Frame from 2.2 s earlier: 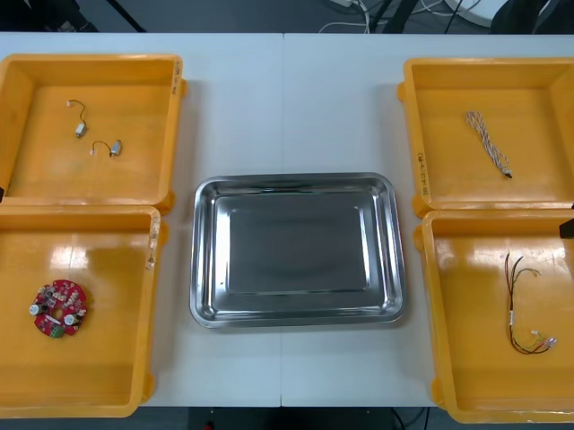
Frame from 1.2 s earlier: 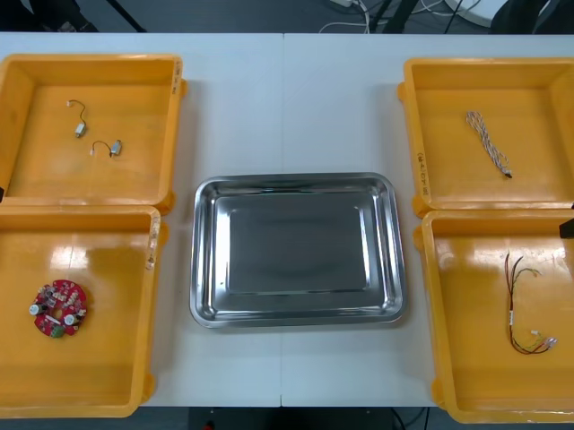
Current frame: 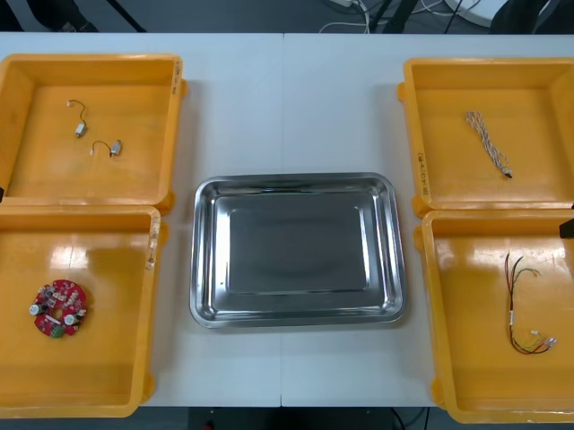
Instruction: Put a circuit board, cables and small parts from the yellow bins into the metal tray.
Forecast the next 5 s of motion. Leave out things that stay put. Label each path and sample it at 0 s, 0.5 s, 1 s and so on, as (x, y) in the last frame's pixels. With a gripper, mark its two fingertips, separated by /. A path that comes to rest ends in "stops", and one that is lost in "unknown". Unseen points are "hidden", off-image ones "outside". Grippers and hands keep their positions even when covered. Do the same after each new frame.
robot's left gripper: (1, 198)/outside (1, 198)/outside (1, 198)/outside (1, 198)/outside (1, 198)/outside (16, 214)/outside (26, 226)/outside (36, 254)/(3, 249) (37, 275)/(10, 262) (48, 292)/(22, 280) (60, 318)/(37, 303)
robot's right gripper: (561, 234)/outside (561, 234)/outside (561, 234)/outside (561, 234)/outside (560, 234)/outside (553, 230)/outside (542, 255)/outside (526, 278)/(558, 284) (508, 293)/(538, 301) (495, 304)/(524, 311) (492, 314)/(522, 319)

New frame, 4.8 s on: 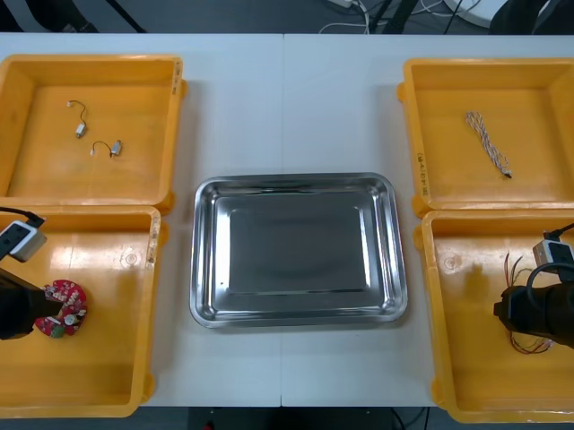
round red circuit board: (59, 308) (59, 308) (59, 308) (59, 308) (59, 308) (59, 308) (66, 309) (65, 312) (48, 293) (39, 260) (51, 235)
red, black and yellow cable: (524, 309) (524, 309) (524, 309) (519, 308) (526, 314) (555, 297) (556, 249) (559, 216) (556, 200) (526, 206) (488, 221)
robot's left gripper: (62, 307)/(38, 295) (61, 326)/(39, 310) (70, 336)/(48, 319) (76, 339)/(55, 322) (77, 342)/(55, 326) (79, 345)/(57, 330) (69, 339)/(66, 336) (69, 339)/(66, 337) (45, 327)/(42, 325) (30, 288)/(27, 286) (43, 267)/(39, 265)
robot's right gripper: (494, 310)/(524, 316) (489, 313)/(519, 317) (488, 314)/(518, 319) (499, 316)/(500, 316) (518, 322)/(519, 323) (553, 303)/(554, 303) (559, 251)/(560, 251) (559, 227)/(560, 227) (566, 211)/(567, 211) (526, 216)/(527, 216) (491, 230)/(492, 229)

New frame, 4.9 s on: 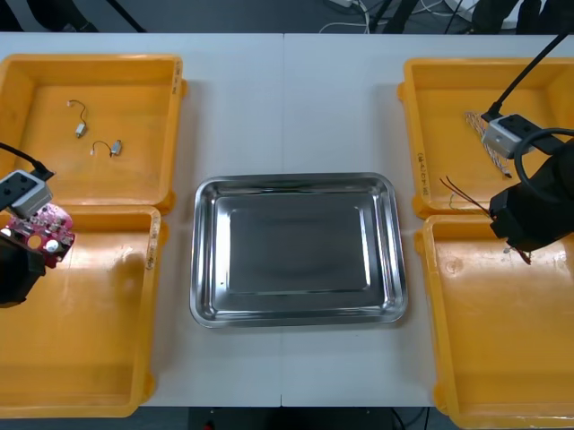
round red circuit board: (39, 236) (97, 233) (152, 240) (194, 246) (228, 257) (242, 268) (244, 271) stops
red, black and yellow cable: (491, 222) (474, 216) (469, 214) (467, 214) (466, 214) (466, 214) (466, 214) (465, 214) (465, 216) (444, 225) (386, 239)
robot's left gripper: (38, 272)/(34, 270) (98, 265)/(94, 263) (157, 272)/(153, 270) (204, 273)/(200, 272) (234, 280)/(230, 279) (249, 290)/(245, 289) (252, 293)/(249, 292) (257, 298)/(248, 295) (271, 299)/(244, 291) (263, 282)/(235, 277) (237, 238)/(206, 232)
robot's right gripper: (495, 231)/(496, 231) (479, 225)/(480, 224) (474, 224)/(475, 224) (474, 224)/(475, 223) (473, 225)/(474, 224) (473, 225)/(473, 224) (472, 225)/(473, 225) (472, 225)/(472, 225) (472, 225)/(472, 225) (458, 239)/(459, 239) (392, 253)/(393, 252)

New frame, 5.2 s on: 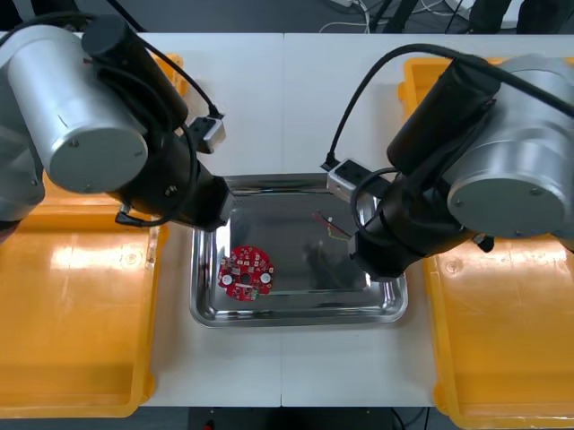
red, black and yellow cable: (361, 244) (333, 255) (326, 268) (326, 278) stops
robot's left gripper: (226, 220)/(196, 213) (185, 185)/(157, 179) (144, 156)/(117, 154) (108, 137)/(82, 130) (85, 120)/(59, 110) (86, 115)/(61, 105) (96, 125)/(71, 116) (99, 123)/(74, 114) (97, 120)/(72, 111) (95, 130)/(71, 120) (94, 135)/(70, 125)
robot's right gripper: (369, 254)/(369, 254) (345, 260)/(345, 260) (345, 266)/(345, 265) (338, 288)/(338, 287) (345, 286)/(345, 285) (345, 291)/(349, 263) (359, 286)/(364, 258) (376, 227)/(387, 199) (430, 167)/(449, 144) (477, 143)/(503, 128) (489, 136)/(512, 123)

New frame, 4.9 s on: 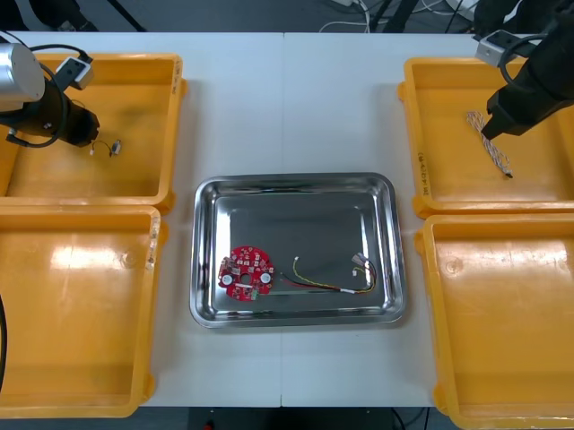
small silver motor with wire: (79, 123) (79, 123) (79, 123) (83, 124) (85, 126) (85, 127) (78, 119) (85, 102) hidden hidden hidden
robot's left gripper: (94, 135)/(70, 125) (94, 137)/(70, 127) (95, 138)/(77, 130) (100, 138)/(82, 132) (94, 137)/(89, 135) (89, 144)/(84, 143) (75, 138)/(70, 136) (82, 115)/(78, 112) (115, 105)/(109, 103) (194, 140)/(188, 140) (241, 185)/(235, 183)
robot's right gripper: (485, 136)/(508, 122) (500, 129)/(525, 119) (506, 125)/(534, 120) (492, 126)/(519, 123) (483, 140)/(509, 138) (478, 150)/(503, 148) (480, 153)/(504, 148) (481, 160)/(505, 155) (473, 158)/(497, 154) (484, 156)/(485, 156) (481, 155)/(481, 155)

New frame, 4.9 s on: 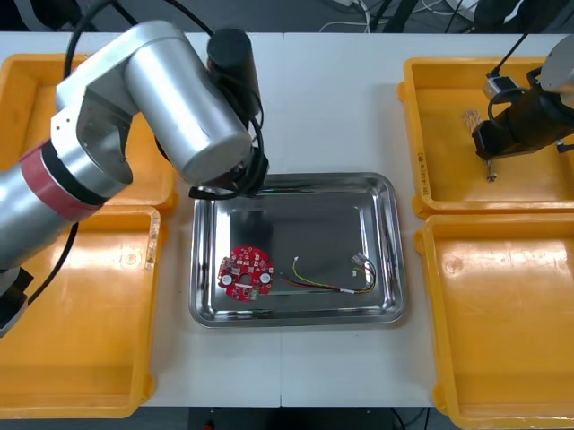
twisted white cable bundle: (482, 144) (486, 141) (496, 112) (484, 104) (450, 133) (421, 161) (421, 161) (405, 144) (380, 152) (337, 180) (343, 189)
robot's left gripper: (235, 179)/(229, 178) (245, 209)/(239, 208) (252, 221)/(247, 221) (247, 224)/(242, 223) (257, 223)/(230, 220) (252, 216)/(225, 215) (227, 188)/(198, 187) (188, 155)/(159, 157) (154, 145)/(127, 143) (130, 143)/(104, 139) (120, 141)/(95, 138)
robot's right gripper: (482, 154)/(483, 154) (485, 146)/(486, 146) (504, 120)/(505, 119) (491, 100)/(492, 99) (451, 134)/(451, 134) (440, 160)/(440, 160) (441, 159)/(441, 159) (412, 134)/(412, 133) (378, 149)/(379, 148) (352, 179)/(352, 178) (362, 191)/(362, 190)

